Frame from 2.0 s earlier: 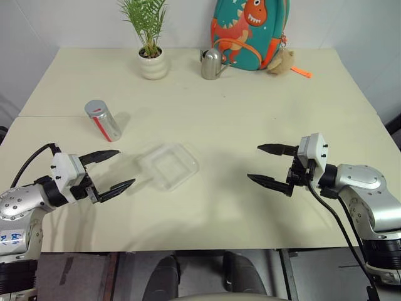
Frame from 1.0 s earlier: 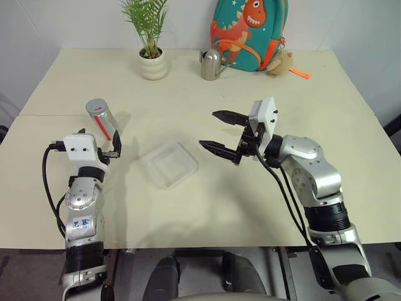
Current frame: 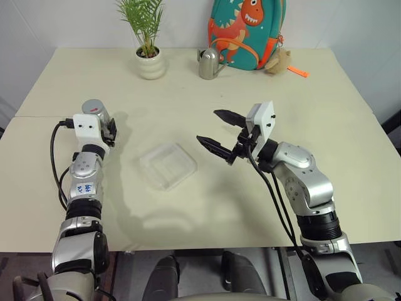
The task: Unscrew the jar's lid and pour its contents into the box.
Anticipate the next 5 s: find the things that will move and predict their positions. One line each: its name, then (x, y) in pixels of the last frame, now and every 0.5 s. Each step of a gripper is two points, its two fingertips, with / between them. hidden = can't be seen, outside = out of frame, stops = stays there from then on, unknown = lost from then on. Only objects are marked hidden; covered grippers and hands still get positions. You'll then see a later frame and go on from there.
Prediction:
silver jar with red stripe: (102, 122) (126, 130) (149, 137) (166, 143) (176, 149) (182, 152) (176, 142) (175, 135) stops
gray lid with red arrow: (93, 108) (118, 113) (144, 119) (163, 124) (175, 131) (181, 136) (174, 127) (172, 118) stops
left gripper: (91, 118)/(113, 117) (122, 123)/(138, 129) (153, 129)/(162, 141) (174, 134)/(179, 151) (183, 139)/(187, 160) (188, 140)/(192, 165) (182, 133)/(187, 154) (181, 126)/(187, 145) (185, 126)/(191, 145) stops
right gripper: (213, 112)/(196, 136) (190, 108)/(174, 134) (168, 103)/(151, 131) (154, 104)/(140, 133) (159, 117)/(157, 145) (162, 122)/(170, 153) (163, 100)/(169, 141) (160, 98)/(155, 134) (169, 91)/(161, 126) (198, 84)/(194, 117) (164, 101)/(162, 137)

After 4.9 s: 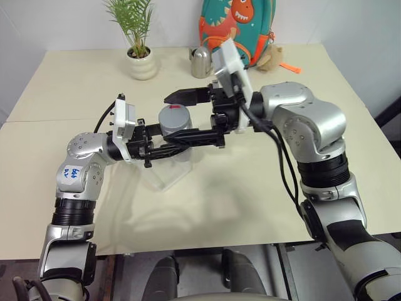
silver jar with red stripe: (177, 135) (178, 135) (179, 136) (179, 136) (178, 136) (171, 132) (161, 126) (156, 122) (139, 120) (130, 104) (146, 112)
gray lid with red arrow: (174, 118) (175, 118) (176, 117) (176, 119) (176, 119) (200, 128) (241, 144) (251, 150) (253, 151) stops
left gripper: (183, 127)/(190, 146) (184, 127)/(191, 146) (184, 127)/(191, 146) (185, 128)/(192, 147) (184, 128)/(191, 148) (178, 125)/(185, 143) (169, 121)/(175, 137) (163, 117)/(169, 133) (146, 115)/(152, 130) (132, 94)/(142, 116) (152, 113)/(156, 108)
right gripper: (164, 101)/(162, 138) (165, 99)/(162, 135) (168, 98)/(165, 132) (169, 100)/(167, 135) (168, 104)/(167, 133) (194, 117)/(190, 138) (240, 137)/(231, 148) (258, 132)/(242, 147) (238, 128)/(230, 161) (237, 126)/(229, 160) (235, 126)/(226, 157)

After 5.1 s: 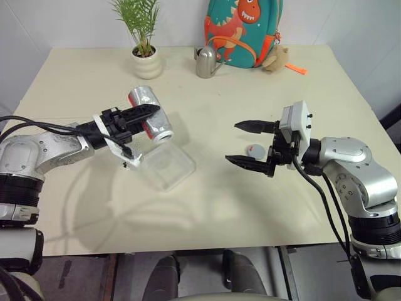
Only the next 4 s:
silver jar with red stripe: (150, 115) (156, 114) (157, 111) (159, 112) (145, 93) (109, 107) (48, 121) (46, 139) (44, 140)
left gripper: (157, 119)/(160, 107) (164, 117)/(168, 114) (166, 112)/(169, 114) (167, 111)/(170, 117) (150, 94)/(157, 92) (100, 102)/(122, 109) (39, 120)/(60, 115) (36, 132)/(66, 132) (39, 157)/(70, 164)
right gripper: (234, 125)/(225, 157) (233, 123)/(222, 153) (230, 122)/(220, 152) (228, 120)/(217, 150) (226, 120)/(215, 150) (222, 126)/(215, 157) (220, 126)/(212, 158) stops

